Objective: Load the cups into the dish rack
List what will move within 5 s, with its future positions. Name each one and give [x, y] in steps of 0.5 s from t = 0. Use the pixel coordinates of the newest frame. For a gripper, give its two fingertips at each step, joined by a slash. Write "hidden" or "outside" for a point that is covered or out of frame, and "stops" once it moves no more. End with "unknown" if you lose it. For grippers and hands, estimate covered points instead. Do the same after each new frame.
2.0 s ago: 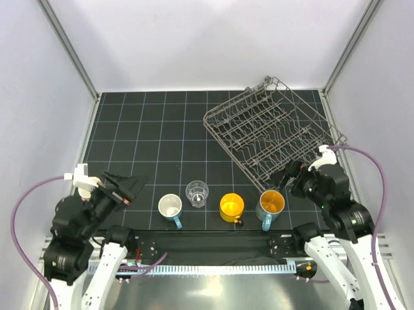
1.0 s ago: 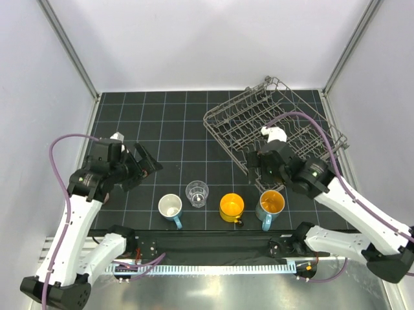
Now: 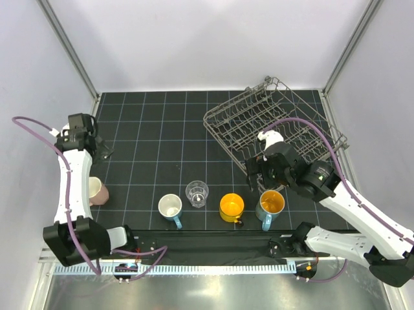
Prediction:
pink mug: [96, 192] [96, 192] [96, 192] [97, 192] [104, 186] [131, 158] [156, 140] [165, 141] [166, 160] [166, 162] [166, 165]
robot's left gripper: [90, 173]/[106, 158] [92, 182]/[107, 168] [94, 185]/[107, 172] [100, 186]/[104, 182] [103, 177]/[103, 177] [128, 147]/[128, 147] [146, 132]/[146, 132] [152, 134]/[152, 134] [151, 154]/[151, 154] stops
robot's right gripper: [248, 180]/[272, 172] [246, 182]/[270, 174] [248, 184]/[271, 176] [249, 184]/[272, 176] [249, 186]/[272, 177] [246, 186]/[268, 177] [215, 183]/[231, 171] [189, 187]/[198, 170] [175, 186]/[179, 167] [168, 184]/[169, 173] [162, 180]/[162, 177]

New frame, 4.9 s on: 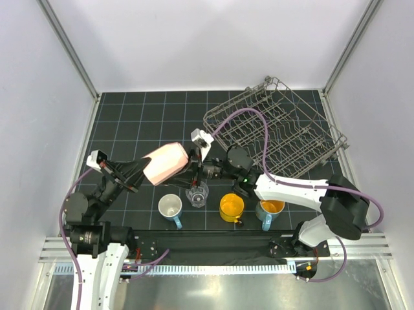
pink mug: [166, 164] [168, 169] [206, 145] [259, 107] [269, 102] stops
robot's left gripper: [151, 158]/[151, 158] [152, 167]/[146, 160] [152, 184]/[148, 169] [144, 192]/[149, 178] [146, 197]/[156, 184] [142, 200]/[154, 189] [141, 201]/[152, 189] [142, 204]/[152, 192] [147, 196]/[154, 189] [152, 195]/[160, 188] [168, 199]/[180, 185]
robot's right gripper: [163, 181]/[163, 175] [168, 184]/[169, 182] [202, 162]/[204, 161] [268, 121]/[271, 122] [268, 111]/[270, 111] [270, 114]/[272, 115] [265, 111]/[271, 113] [264, 115]/[282, 119] [232, 150]/[254, 147] [238, 198]/[258, 192] [240, 189]/[260, 181]

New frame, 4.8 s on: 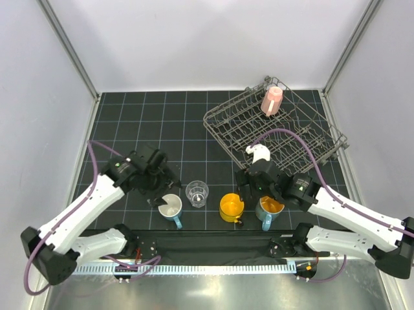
blue flower mug with white interior: [171, 209] [171, 209] [171, 209] [163, 210] [156, 196] [175, 173] [187, 163] [183, 162] [182, 163] [181, 164] [192, 157]
robot's left gripper: [167, 201]/[180, 188] [170, 198]/[178, 182] [169, 201]/[175, 188] [171, 198]/[171, 198] [157, 186]/[157, 186] [172, 161]/[172, 161] [181, 158]/[181, 158] [168, 158]/[168, 158] [168, 159]/[168, 159] [165, 160]/[165, 160] [155, 178]/[139, 169]
robot's right gripper: [238, 190]/[259, 183] [243, 186]/[264, 179] [243, 186]/[264, 179] [242, 187]/[263, 181] [230, 185]/[250, 177] [202, 193]/[213, 178] [197, 193]/[204, 178] [193, 188]/[198, 172] [185, 183]/[186, 174] [182, 181]/[182, 178] [193, 170]/[194, 168]

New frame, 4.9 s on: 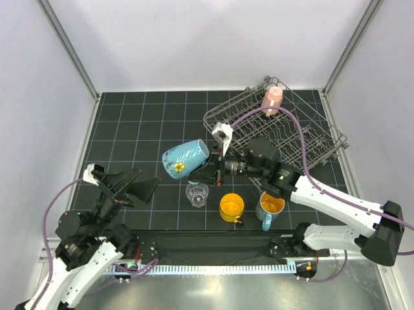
blue flower mug with white interior: [185, 160] [254, 138] [300, 129] [306, 135] stops
robot's left gripper: [158, 176]/[141, 167] [161, 188]/[160, 175] [159, 189]/[163, 178] [148, 185]/[156, 177] [149, 187]/[158, 179] [147, 195]/[156, 186] [150, 205]/[158, 195] [168, 206]/[178, 195] [186, 201]/[200, 192] [205, 200]/[222, 196] [204, 201]/[223, 194]
robot's right gripper: [188, 175]/[189, 173] [264, 136]/[267, 137] [300, 139]/[303, 141] [299, 143]/[301, 145] [301, 141]/[303, 143] [295, 138]/[307, 146] [267, 131]/[285, 137] [229, 176]/[247, 170] [260, 168]/[281, 168] [279, 159]/[300, 160] [265, 165]/[291, 164]

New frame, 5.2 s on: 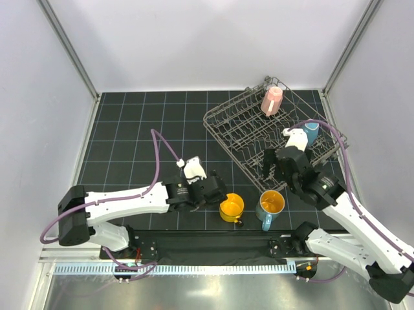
yellow mug with black handle: [232, 208] [232, 208] [232, 208] [232, 208] [234, 210] [227, 204] [214, 191] [192, 173] [215, 150] [215, 150] [210, 151]
robot's left gripper: [205, 201]/[223, 194] [212, 207]/[230, 200] [214, 212]/[229, 206] [217, 215]/[228, 209] [224, 213]/[224, 213] [217, 205]/[217, 205] [206, 194]/[206, 194] [181, 173]/[181, 173] [206, 152]/[206, 152] [210, 149]/[210, 149] [202, 150]/[202, 150]
robot's right gripper: [266, 164]/[291, 164] [266, 164]/[292, 164] [261, 165]/[286, 163] [258, 167]/[283, 164] [256, 168]/[281, 165] [246, 174]/[268, 169] [228, 182]/[244, 173] [217, 186]/[228, 176] [226, 181]/[238, 171] [218, 185]/[230, 177] [211, 178]/[213, 173]

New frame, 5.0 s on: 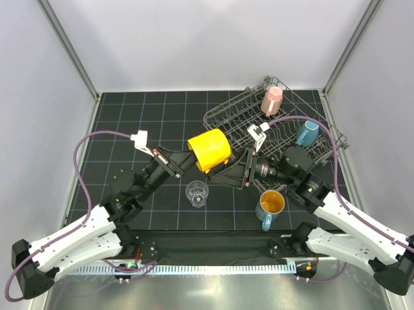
yellow mug with black handle: [210, 151] [209, 151] [208, 152] [237, 138] [281, 132] hidden [289, 150] hidden [289, 150] stops
robot's left gripper: [202, 150]/[202, 150] [202, 150]/[202, 150] [202, 151]/[202, 151] [189, 165]/[193, 159] [189, 181]/[197, 173] [183, 185]/[193, 179] [183, 186]/[195, 181] [182, 186]/[193, 180] [203, 182]/[215, 177] [244, 187]/[261, 188] [255, 193]/[266, 194]
robot's right gripper: [211, 178]/[213, 173] [205, 173]/[206, 171] [205, 171]/[205, 171] [226, 161]/[227, 161] [282, 149]/[284, 150] [283, 156]/[285, 157] [281, 161]/[283, 162] [276, 164]/[287, 170] [271, 158]/[288, 165] [280, 152]/[299, 157] [281, 157]/[300, 161]

